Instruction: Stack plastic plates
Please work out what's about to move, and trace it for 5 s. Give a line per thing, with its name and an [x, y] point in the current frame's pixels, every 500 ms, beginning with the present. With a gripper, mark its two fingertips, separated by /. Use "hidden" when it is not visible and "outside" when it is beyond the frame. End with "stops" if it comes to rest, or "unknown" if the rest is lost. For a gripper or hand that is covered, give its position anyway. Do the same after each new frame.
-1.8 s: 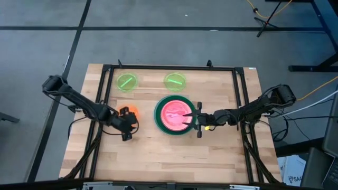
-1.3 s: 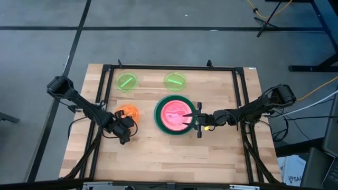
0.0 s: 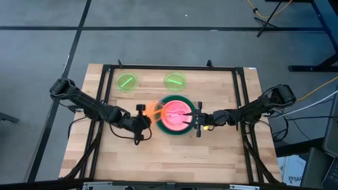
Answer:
translucent orange plate: [155, 112] [167, 115] [171, 114] [175, 113] stops
robot's left gripper: [151, 122]/[151, 122] [158, 124]/[158, 125] [163, 124]/[163, 124] [167, 124]/[167, 124] [169, 122]/[169, 123] [167, 119]/[166, 124] [155, 106]/[155, 112] [144, 88]/[146, 92] [132, 87]/[134, 90] stops

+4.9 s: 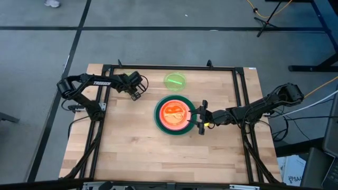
translucent lime green plate: [127, 82] [129, 81] [144, 84] [162, 95] [171, 109] [175, 112] stops
robot's left gripper: [132, 87]/[134, 90] [133, 88]/[133, 88] [145, 91]/[145, 91] [161, 103]/[161, 104] [169, 121]/[169, 121] [169, 122]/[169, 122] [167, 118]/[166, 122] [161, 116]/[161, 121] [156, 112]/[156, 117] stops
robot's right gripper: [187, 120]/[189, 112] [187, 120]/[189, 112] [187, 120]/[189, 112] [187, 120]/[189, 112] [187, 120]/[189, 112] [187, 120]/[189, 112] [187, 117]/[190, 109] [189, 102]/[194, 95] [191, 87]/[196, 83] [188, 80]/[193, 77] [181, 81]/[186, 78]

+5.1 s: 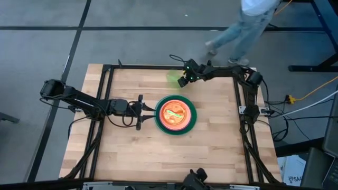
translucent lime green plate: [177, 79] [174, 83] [175, 83] [176, 84] [177, 84] [178, 80] [178, 86] [174, 104] [174, 110] [174, 113] [174, 113]
robot's right gripper: [180, 81]/[185, 78] [180, 82]/[185, 79] [183, 81]/[185, 80] [185, 81]/[185, 81] [185, 78]/[185, 78] [187, 71]/[187, 71] [185, 75]/[185, 75] [179, 92]/[179, 92] [179, 102]/[179, 102] [177, 100]/[178, 100] [176, 100]/[177, 97]

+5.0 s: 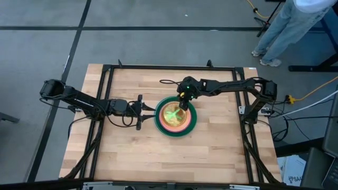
robot's left gripper: [156, 110]/[156, 115] [155, 109]/[155, 114] [147, 105]/[148, 110] [140, 107]/[140, 111] [138, 108]/[138, 109] [135, 106]/[135, 106] stops
robot's right gripper: [176, 100]/[177, 97] [177, 99]/[178, 93] [183, 98]/[184, 94] [191, 98]/[191, 96] [202, 99]/[202, 98] [209, 99]/[209, 99] [213, 100]/[213, 100] [213, 101]/[213, 101] [213, 97]/[213, 97] stops

